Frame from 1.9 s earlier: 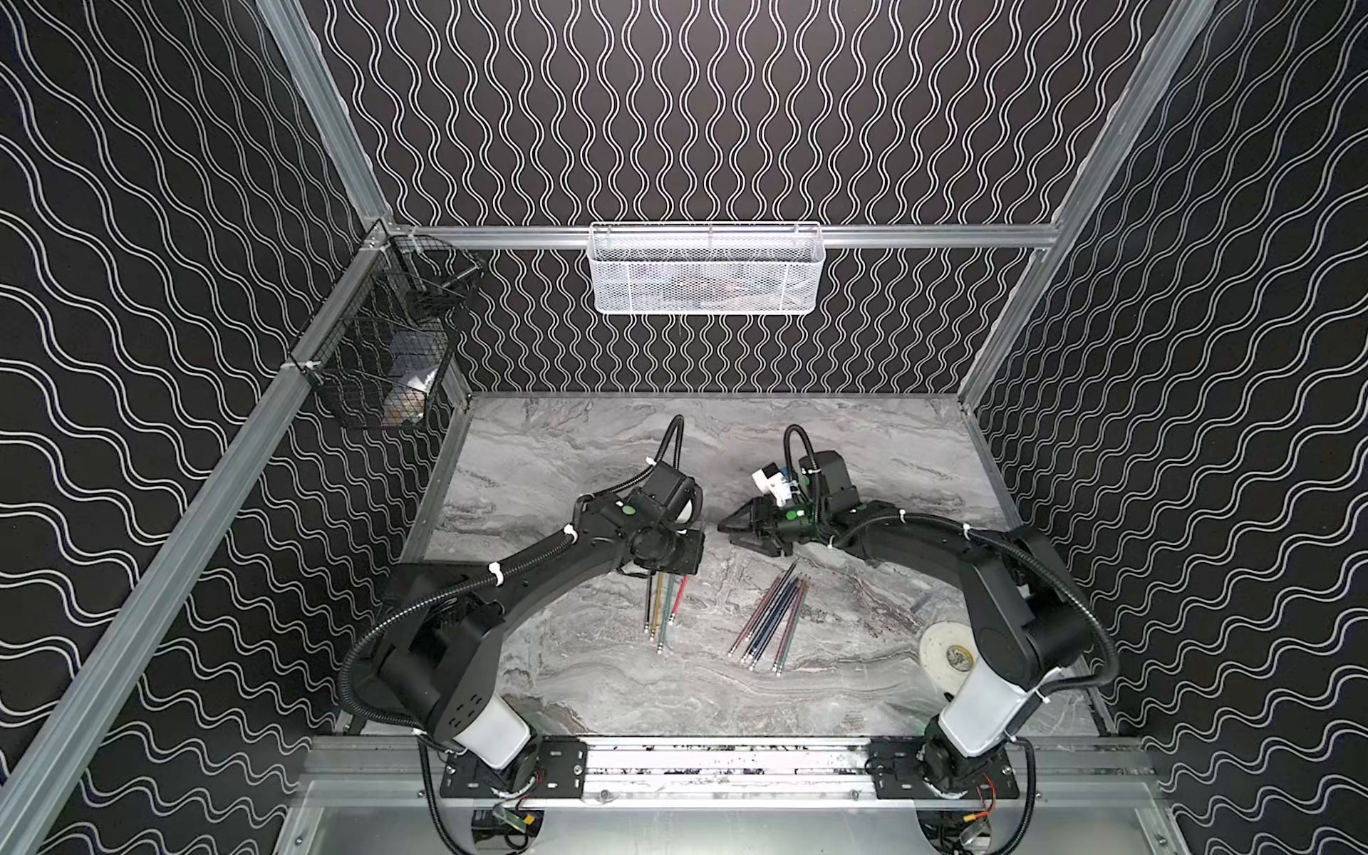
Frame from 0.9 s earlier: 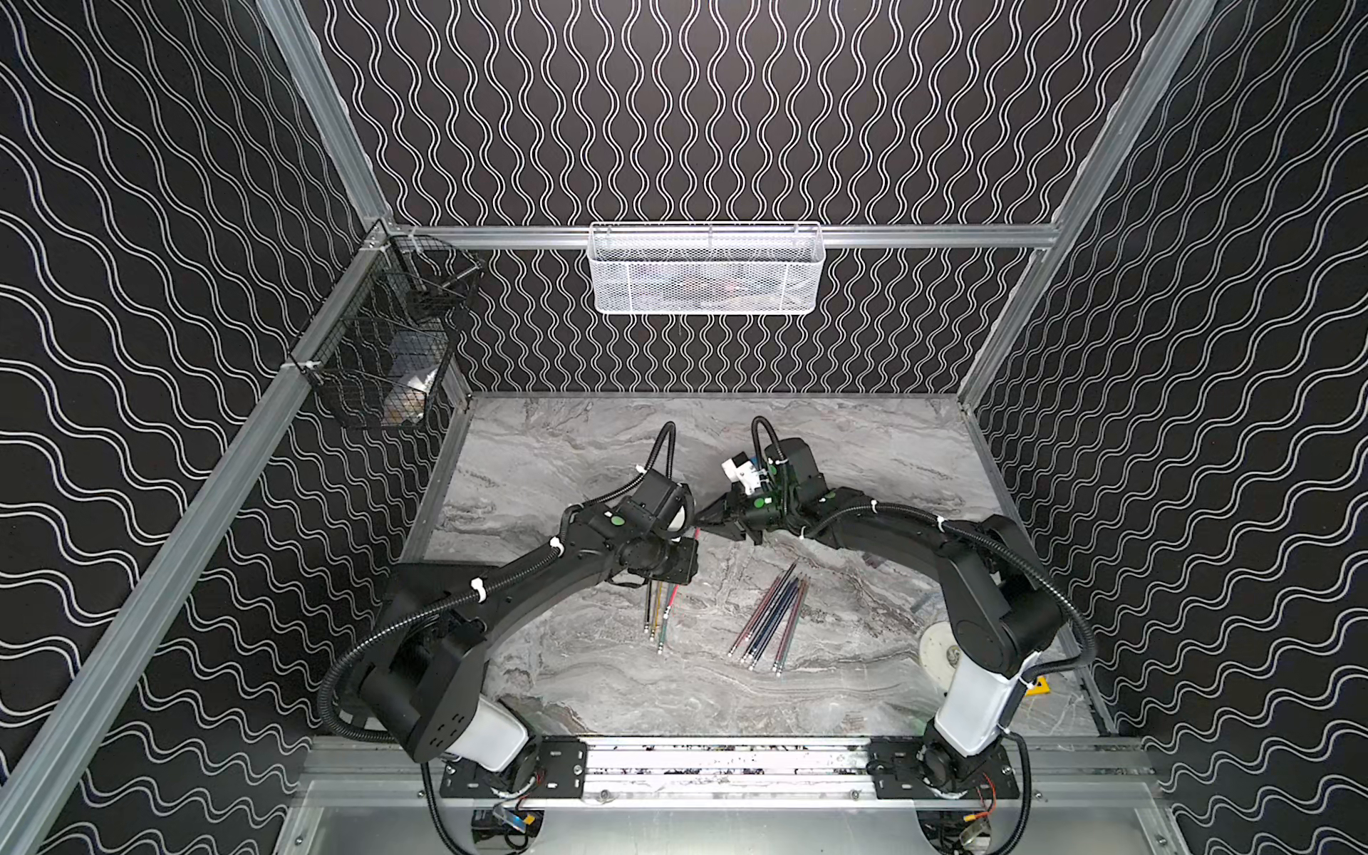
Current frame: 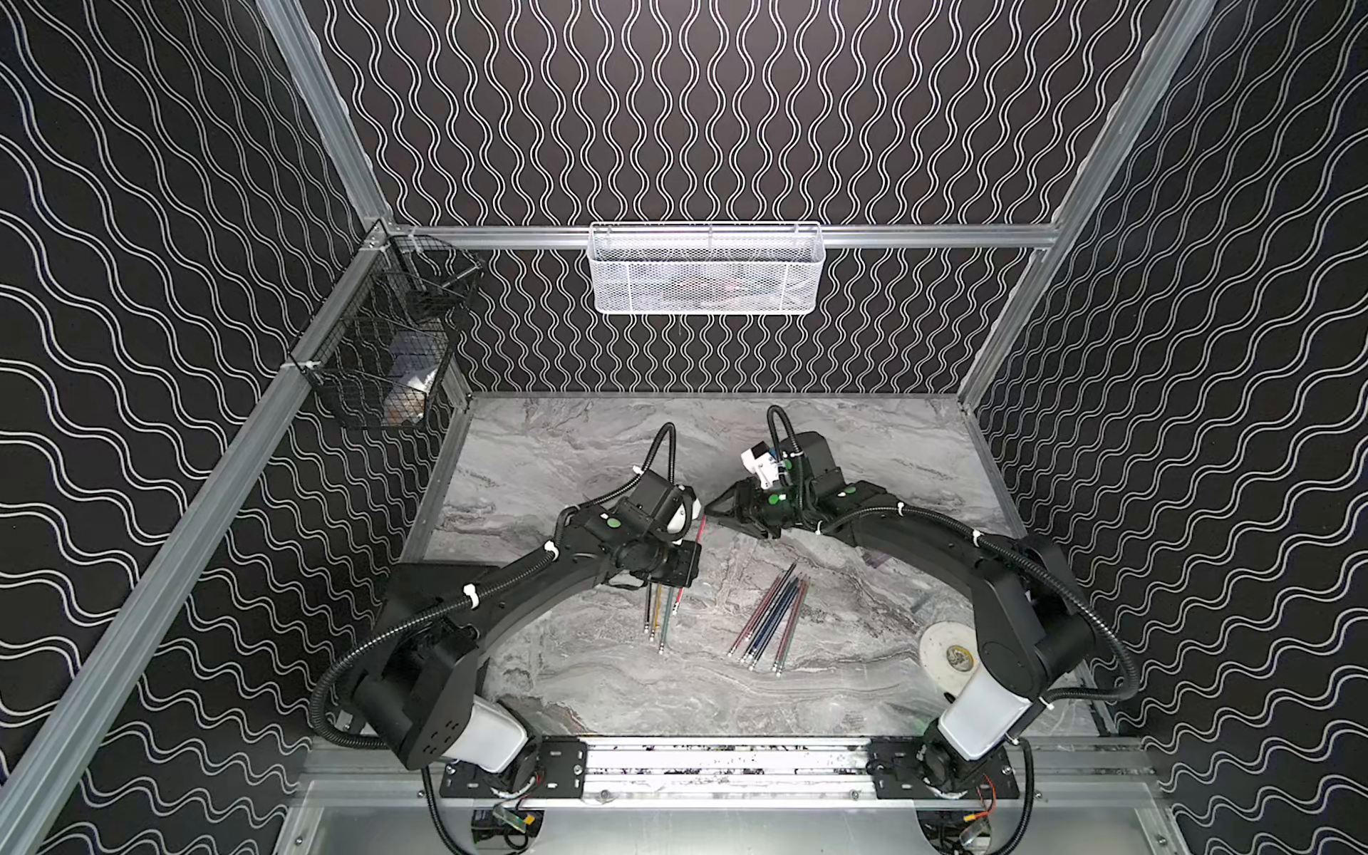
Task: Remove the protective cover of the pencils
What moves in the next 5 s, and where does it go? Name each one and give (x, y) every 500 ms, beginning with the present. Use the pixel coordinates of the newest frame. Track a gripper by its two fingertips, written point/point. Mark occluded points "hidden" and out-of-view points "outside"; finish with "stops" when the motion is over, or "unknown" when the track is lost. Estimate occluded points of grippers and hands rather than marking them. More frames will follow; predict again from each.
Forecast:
red pencil: (688, 571) (695, 577) (703, 580) (706, 588) (714, 601) (731, 607) (733, 613) stops
robot's left gripper: (694, 573)/(697, 574) (699, 586)/(702, 586) (709, 591)/(712, 592) (713, 596)/(716, 597) (716, 613)/(718, 614) (733, 621)/(735, 622) (733, 625)/(738, 628) (733, 619)/(742, 623) (696, 592)/(708, 597) (670, 597)/(685, 603) (664, 602)/(678, 608)
robot's right gripper: (706, 510)/(718, 519) (727, 516)/(738, 525) (723, 523)/(725, 525) (747, 505)/(748, 506) (852, 493)/(854, 495) (908, 561)/(910, 564) (901, 577)/(902, 579) (898, 575)/(901, 579) (895, 567)/(902, 577) (900, 553)/(908, 563) (897, 556)/(905, 566)

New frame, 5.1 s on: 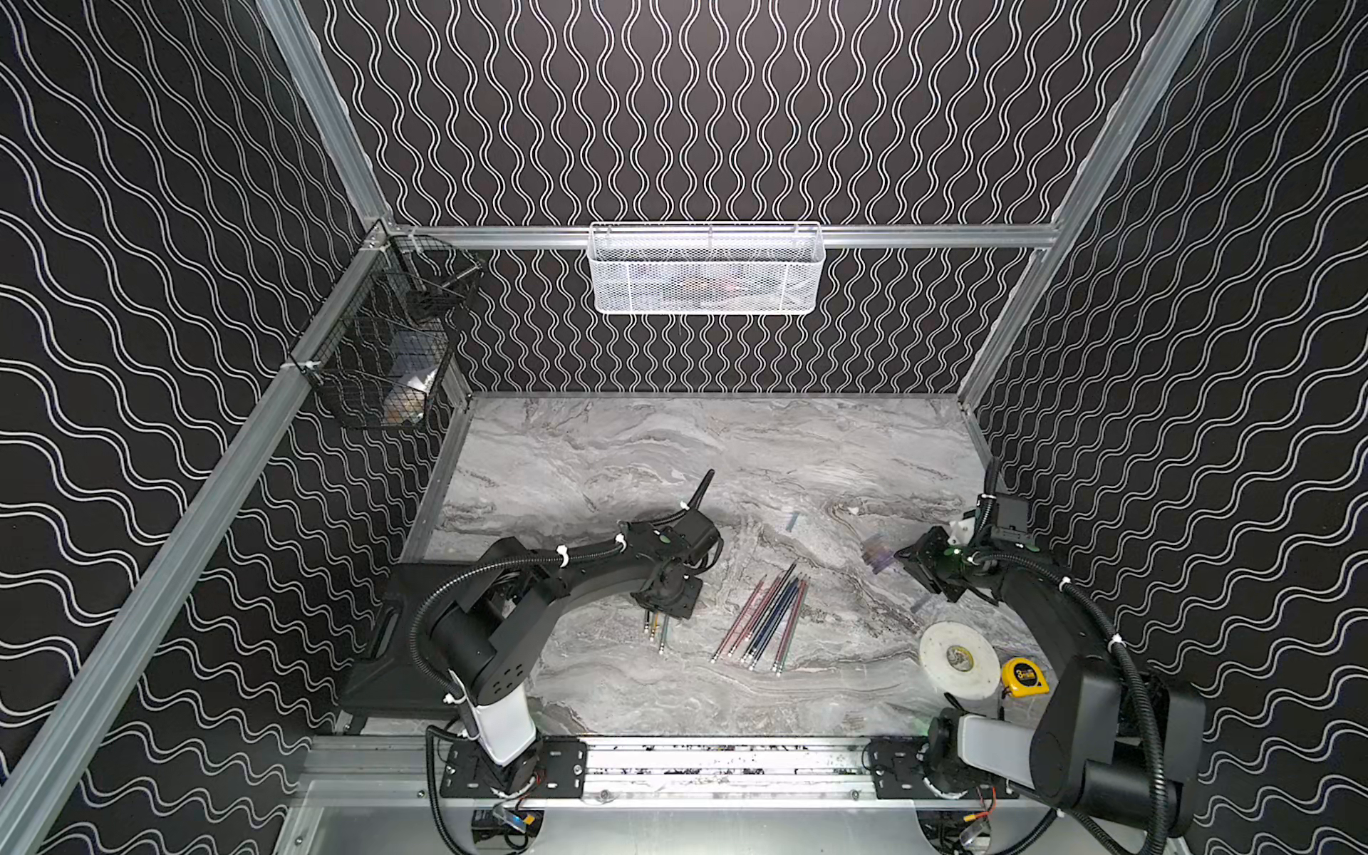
green pencil: (667, 607) (668, 605) (677, 596) (685, 591) (688, 592) (690, 588) (693, 583) (697, 579) (700, 579) (702, 590) (708, 609)
robot's left gripper: (665, 602)/(679, 607) (671, 601)/(678, 604) (680, 598)/(683, 599) (693, 580)/(696, 581) (695, 584)/(698, 584) (695, 584)/(698, 585) (688, 587)/(699, 591) (695, 592)/(697, 593) (697, 591)/(700, 593) (706, 597)/(709, 598) (700, 623)/(703, 625)
robot's right gripper: (898, 555)/(905, 565) (897, 553)/(905, 563) (895, 552)/(903, 562) (768, 540)/(779, 550) (706, 537)/(716, 547) (701, 543)/(702, 544) (705, 530)/(707, 532) (711, 524)/(713, 525) (716, 518)/(724, 527) (727, 518)/(728, 519) (781, 479)/(783, 481)

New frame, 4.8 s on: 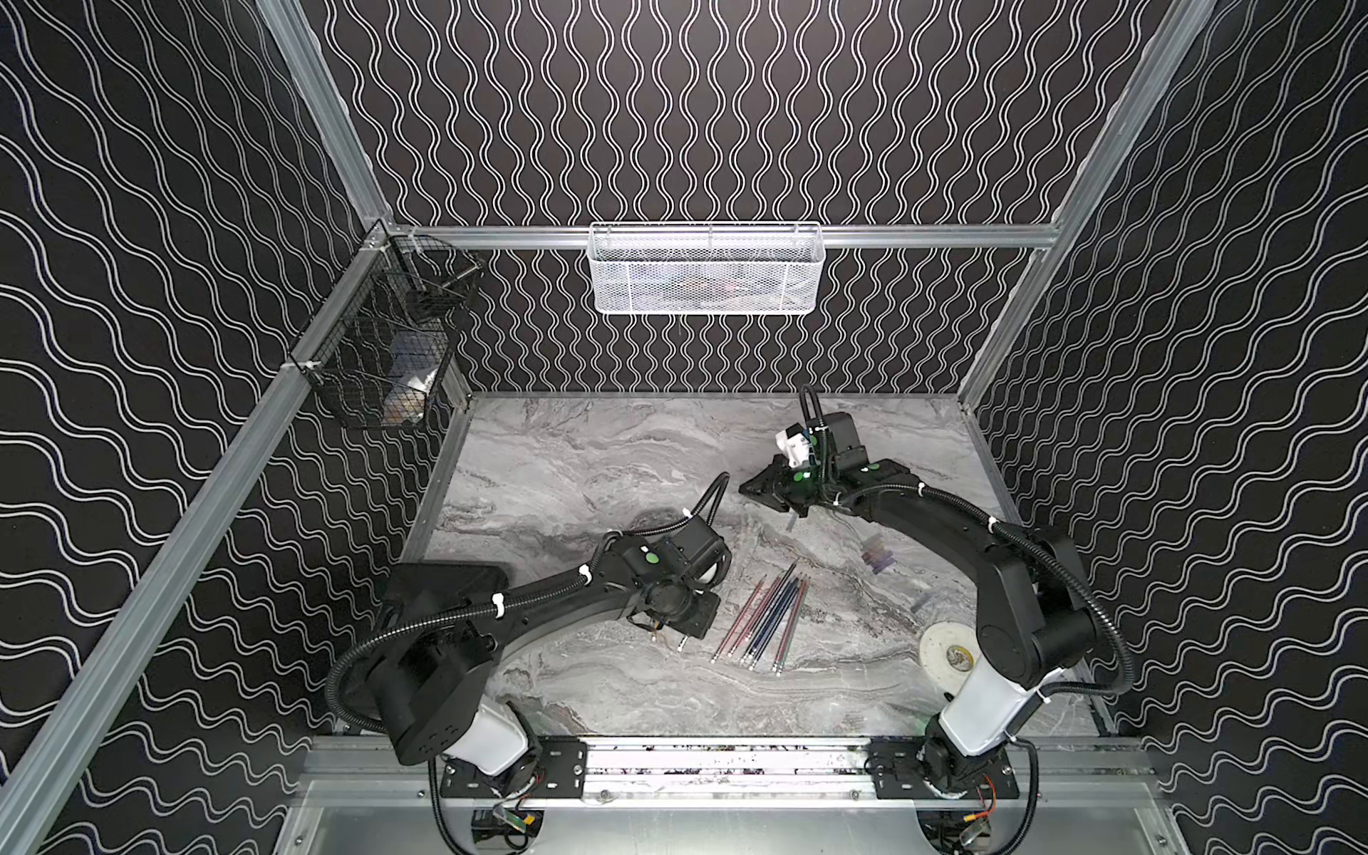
yellow pencil: (658, 598) (658, 598) (658, 598) (658, 598) (658, 598) (660, 598) (668, 598) (676, 596) (701, 565) (717, 554) (718, 564)
robot's left gripper: (699, 621)/(702, 622) (710, 628)/(712, 629) (721, 631)/(723, 633) (718, 622)/(733, 630) (669, 595)/(686, 602) (661, 600)/(677, 606) (663, 605)/(679, 611) (675, 608)/(676, 609) (701, 564)/(702, 565) (709, 565)/(711, 566) (712, 570)/(714, 572)
robot's right gripper: (743, 489)/(745, 491) (865, 512)/(868, 514) (896, 575)/(898, 577) (893, 592)/(895, 595) (890, 582)/(903, 597) (900, 558)/(915, 577) (904, 556)/(920, 575) (902, 558)/(918, 576) (883, 555)/(899, 574) (778, 552)/(792, 563) (740, 535)/(755, 545)

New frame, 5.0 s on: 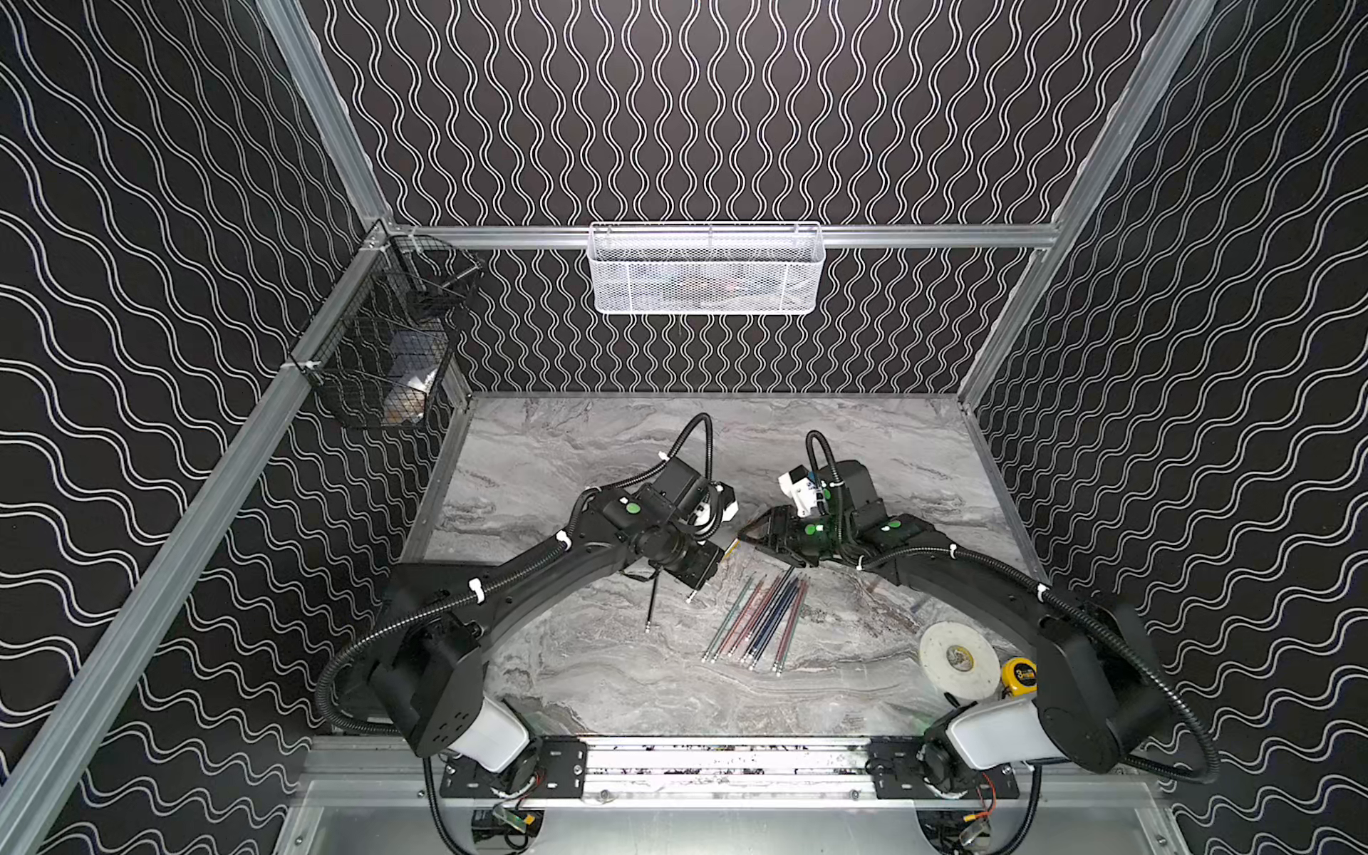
yellow pencil: (718, 564) (718, 570) (720, 569) (726, 571) (723, 568) (718, 555) (718, 554) (733, 554) (747, 553) (743, 547) (740, 543)
clear pencil cap: (742, 532) (742, 534) (746, 532) (750, 534) (747, 531) (742, 519) (743, 518) (756, 517) (767, 517) stops
robot's left gripper: (712, 570)/(714, 572) (713, 571)/(715, 572) (711, 570)/(718, 574) (709, 566)/(717, 571) (710, 568)/(718, 573) (713, 572)/(719, 575) (714, 572)/(720, 576) (716, 575)/(718, 577) (741, 577)/(743, 578) (728, 578)/(730, 580) (719, 578)/(721, 580)
robot's right gripper: (740, 535)/(755, 545) (736, 525)/(739, 528) (736, 521)/(737, 523) (742, 528)/(743, 530) (735, 523)/(737, 524) (734, 505)/(736, 507) (737, 506)/(738, 507) (737, 511)/(741, 515) (784, 502)/(808, 513) (798, 548)/(824, 559) (785, 544)/(806, 553)

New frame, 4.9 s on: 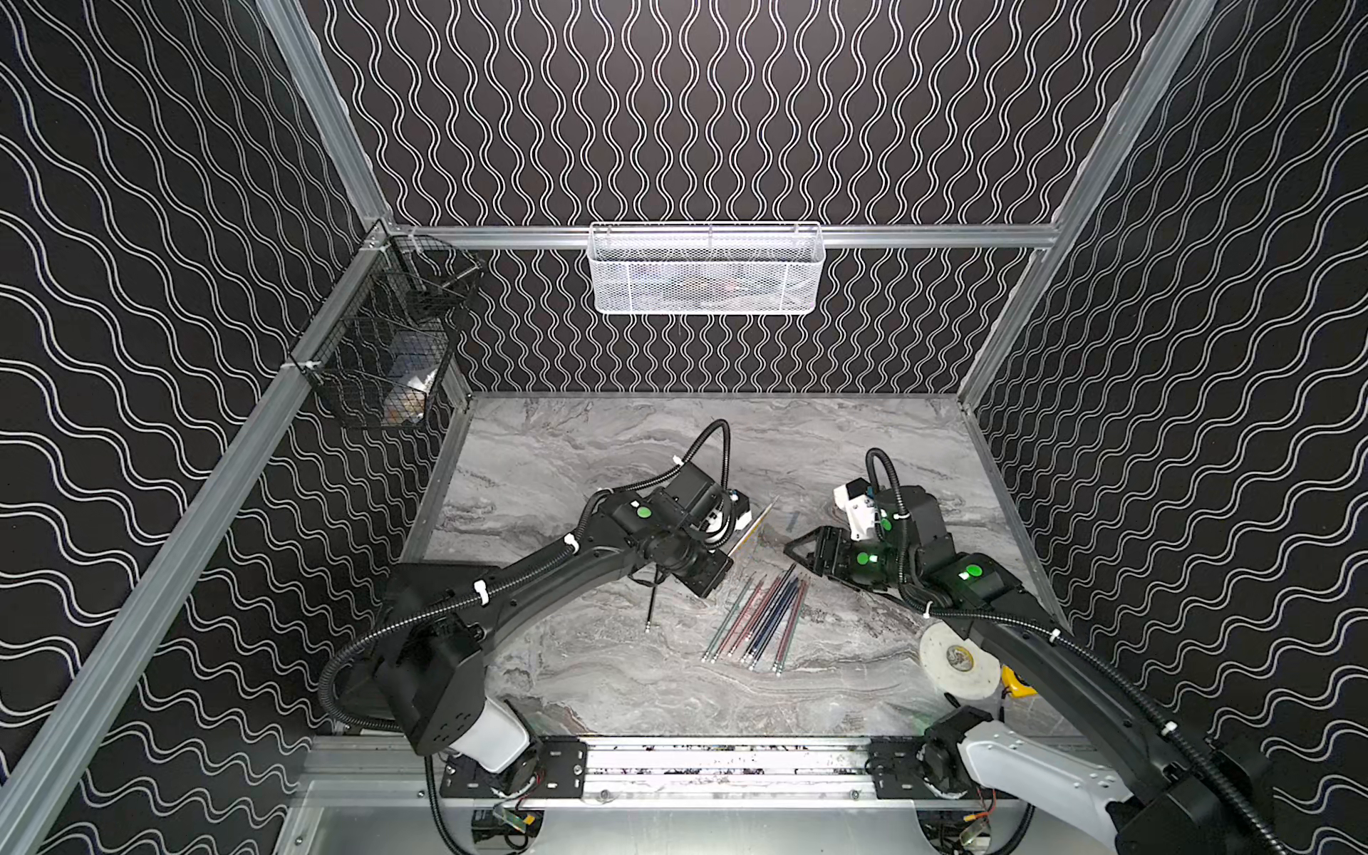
yellow pencil: (740, 543) (740, 545) (741, 548) (742, 549) (742, 549) (746, 546) (752, 541) (749, 546) (740, 562) (708, 586) (708, 596)
clear pencil cap: (765, 511) (767, 512) (768, 514) (769, 515) (769, 515) (775, 513) (783, 508) (794, 489) (831, 472) (876, 569) (891, 596)
robot's left gripper: (719, 576)/(721, 578) (720, 580)/(722, 581) (720, 582)/(722, 583) (721, 583)/(723, 585) (722, 583)/(724, 585) (727, 578)/(729, 580) (733, 570)/(735, 572) (729, 578)/(731, 579) (718, 590)/(720, 592) (696, 605)/(698, 607) (690, 617)/(692, 618)
robot's right gripper: (787, 549)/(807, 558) (785, 522)/(801, 534) (777, 512)/(785, 519) (772, 506)/(776, 511) (772, 506)/(773, 508) (781, 500)/(782, 501) (790, 494)/(792, 495) (803, 481)/(804, 482) (839, 464)/(840, 466) (883, 559)/(884, 561) (898, 593)/(900, 594)

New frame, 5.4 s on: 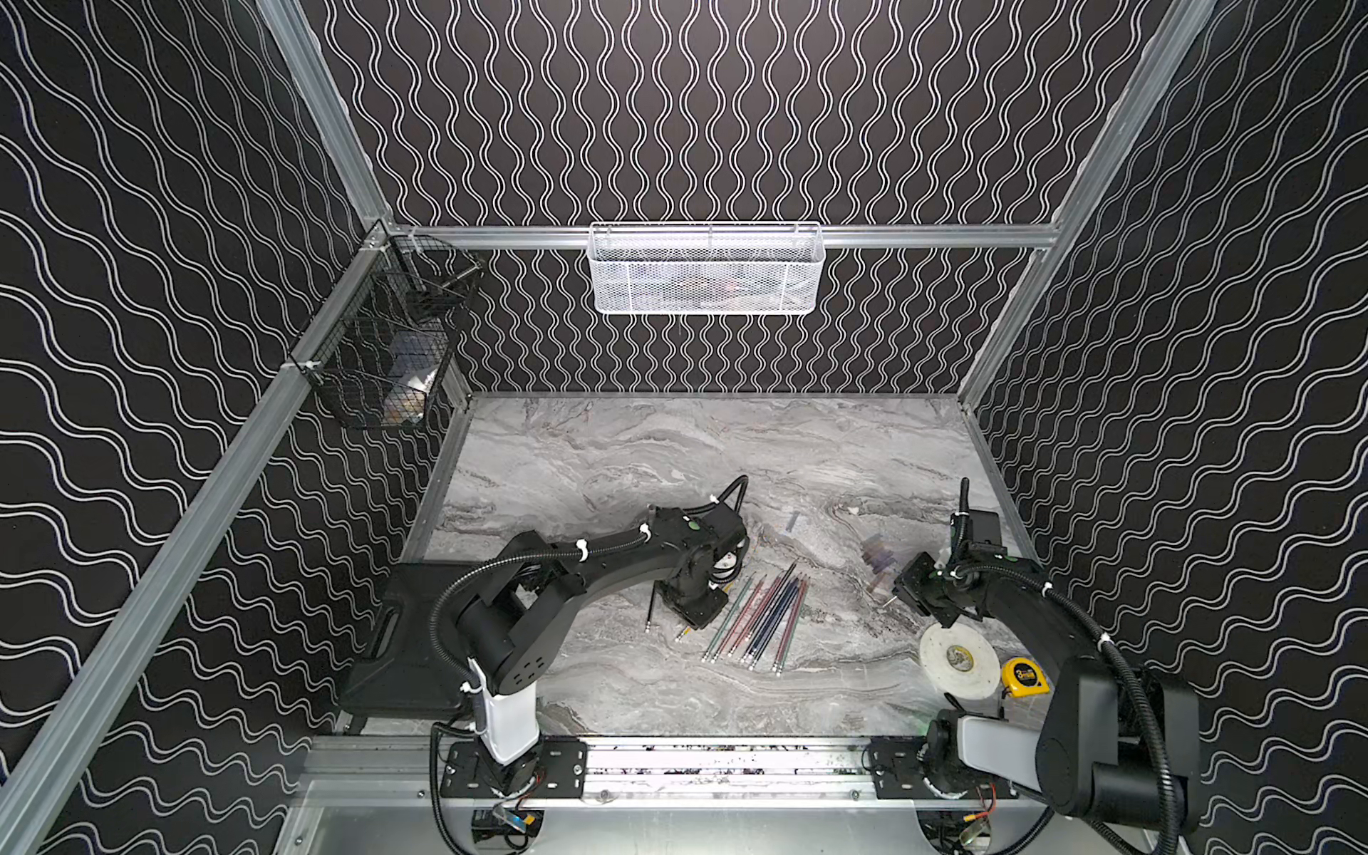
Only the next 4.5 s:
black pencil: (654, 588) (654, 588) (654, 588) (654, 588) (653, 588) (658, 572) (691, 563) (716, 566) stops
robot's left gripper: (692, 615)/(704, 625) (668, 577)/(681, 585) (644, 564)/(658, 572) (650, 582)/(664, 589) (652, 595)/(655, 596) (656, 582)/(658, 582) (685, 561)/(686, 562) (713, 576)/(714, 577) stops
robot's right gripper: (897, 592)/(899, 594) (893, 588)/(898, 594) (890, 577)/(897, 586) (897, 567)/(904, 575) (897, 566)/(904, 575) (886, 564)/(893, 573) (785, 549)/(793, 555) (749, 541)/(759, 547) (743, 534)/(752, 540) (745, 529)/(746, 531)

